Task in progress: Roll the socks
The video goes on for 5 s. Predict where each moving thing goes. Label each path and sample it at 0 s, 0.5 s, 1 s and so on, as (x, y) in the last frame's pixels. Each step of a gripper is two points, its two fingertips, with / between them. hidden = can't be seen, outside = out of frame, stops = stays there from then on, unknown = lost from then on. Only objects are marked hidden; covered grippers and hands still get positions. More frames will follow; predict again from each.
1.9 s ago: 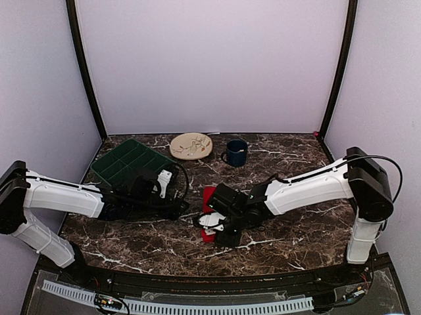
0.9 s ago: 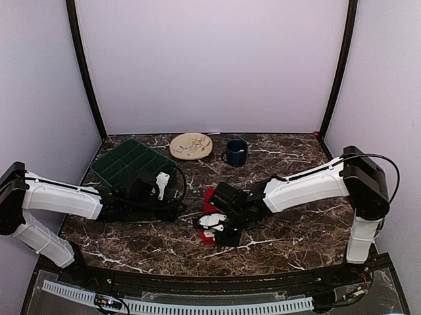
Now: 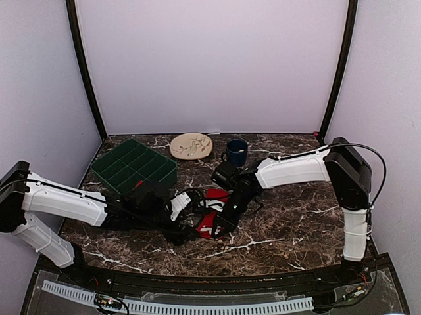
red sock: (212, 214) (212, 216) (212, 217) (212, 217) (212, 218) (211, 220) (211, 220) (211, 218) (208, 219) (207, 220) (207, 222)
robot's left gripper: (187, 218)/(199, 235) (196, 226)/(204, 247) (202, 230)/(206, 244) (203, 235)/(205, 239) (203, 239)/(203, 241) (202, 242)/(203, 243) (203, 240)/(203, 241) (202, 244)/(203, 245) (200, 238)/(201, 239) (200, 242)/(201, 242) (200, 244)/(200, 244)
robot's right gripper: (214, 237)/(214, 236) (212, 239)/(213, 238) (213, 240)/(213, 240) (213, 240)/(213, 239) (213, 238)/(215, 236) (217, 237)/(219, 235) (227, 233)/(230, 230) (232, 233)/(236, 228) (221, 246)/(224, 237) (214, 251)/(216, 239) (214, 251)/(214, 241)

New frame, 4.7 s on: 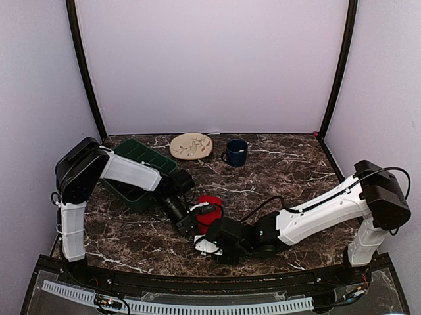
robot's left gripper: (200, 243)/(201, 243) (200, 244)/(201, 244) (200, 245)/(200, 245) (199, 246)/(200, 246) (198, 244)/(201, 245) (194, 228)/(199, 230) (188, 219)/(193, 223) (187, 226)/(192, 231) (178, 217)/(184, 222) (176, 221)/(181, 229) (183, 234)/(188, 247)
robot's right gripper: (212, 252)/(214, 240) (214, 252)/(214, 242) (212, 252)/(212, 243) (212, 250)/(212, 246) (212, 248)/(212, 247) (213, 245)/(213, 245) (212, 247)/(212, 246) (209, 245)/(209, 244) stops

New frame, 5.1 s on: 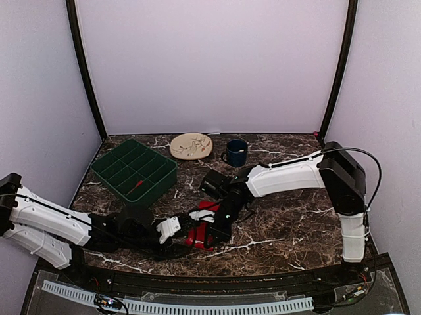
red sock: (203, 225) (204, 226) (204, 228) (204, 228) (204, 229) (204, 229) (203, 230) (203, 230) (203, 230) (203, 233) (203, 235)
robot's left gripper: (185, 235)/(189, 248) (192, 238)/(195, 252) (194, 240)/(196, 253) (195, 239)/(197, 253) (197, 242)/(198, 250) (197, 246)/(197, 249) (196, 250)/(196, 252) (196, 252)/(196, 253) (197, 251)/(197, 252) (197, 253)/(197, 254) (197, 257)/(197, 257)
robot's right gripper: (206, 247)/(206, 246) (206, 247)/(206, 247) (207, 250)/(207, 250) (206, 250)/(206, 250) (206, 250)/(206, 250) (206, 251)/(206, 250) (206, 252)/(206, 248) (209, 252)/(211, 246) (214, 241)/(217, 236) (222, 240)/(226, 234) (231, 237)/(235, 229)

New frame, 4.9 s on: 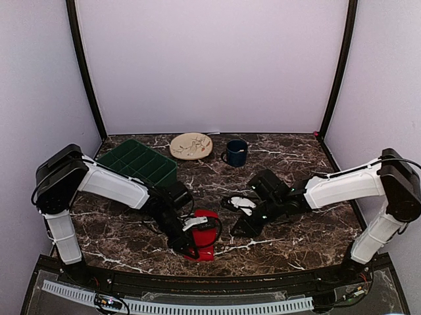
robot's left gripper: (197, 256)/(197, 257) (200, 258)/(200, 258) (200, 259)/(200, 259) (200, 258)/(200, 258) (201, 257)/(201, 258) (200, 258)/(201, 258) (201, 258)/(201, 258) (200, 257)/(200, 257) (199, 253)/(201, 253) (199, 248)/(200, 249) (191, 243)/(193, 244)
robot's right gripper: (231, 234)/(235, 228) (230, 245)/(234, 236) (213, 262)/(215, 251) (210, 267)/(211, 257) (211, 267)/(211, 258) (211, 265)/(211, 255) (210, 262)/(210, 252) (210, 258)/(210, 256) (209, 256)/(210, 254) stops

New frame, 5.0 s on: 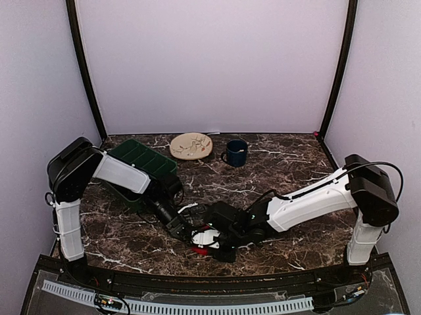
red sock: (209, 231) (209, 233) (211, 234) (213, 235) (214, 236) (214, 238) (215, 238) (215, 240) (216, 239) (218, 239) (221, 239)
robot's left gripper: (191, 243)/(193, 243) (185, 234)/(187, 236) (180, 228)/(183, 231) (185, 229)/(188, 237) (192, 236)/(191, 248) (201, 246)/(198, 257) (205, 250)/(202, 260) (205, 251)/(203, 262) (208, 255)/(206, 262) (209, 257)/(208, 261) (212, 257)/(211, 260)
robot's right gripper: (209, 254)/(210, 253) (212, 255)/(212, 254) (214, 256)/(214, 255) (217, 256)/(217, 256) (216, 256)/(216, 255) (217, 258)/(217, 257) (217, 258)/(217, 258) (218, 260)/(219, 260) (219, 260)/(219, 260) (221, 259)/(222, 258) (229, 254)/(231, 253)

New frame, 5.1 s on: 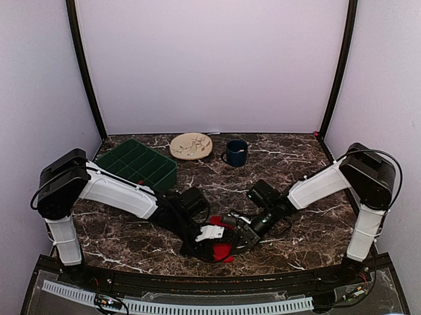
red sock: (221, 239) (222, 237) (221, 236) (218, 236) (216, 236) (214, 236) (213, 235) (213, 234) stops
robot's left gripper: (213, 256)/(212, 259) (214, 253)/(214, 255) (211, 252)/(211, 253) (209, 252)/(209, 252) (208, 252)/(208, 252) (208, 252)/(207, 253) (208, 252)/(207, 253) (207, 251)/(207, 252) (203, 247)/(204, 248) (196, 241)/(197, 243) (191, 228)/(193, 231)
robot's right gripper: (231, 252)/(233, 251) (237, 240)/(240, 238) (240, 242)/(244, 237) (225, 253)/(229, 243) (221, 257)/(225, 246) (222, 257)/(224, 246) (219, 254)/(220, 248) (219, 252)/(219, 250) stops

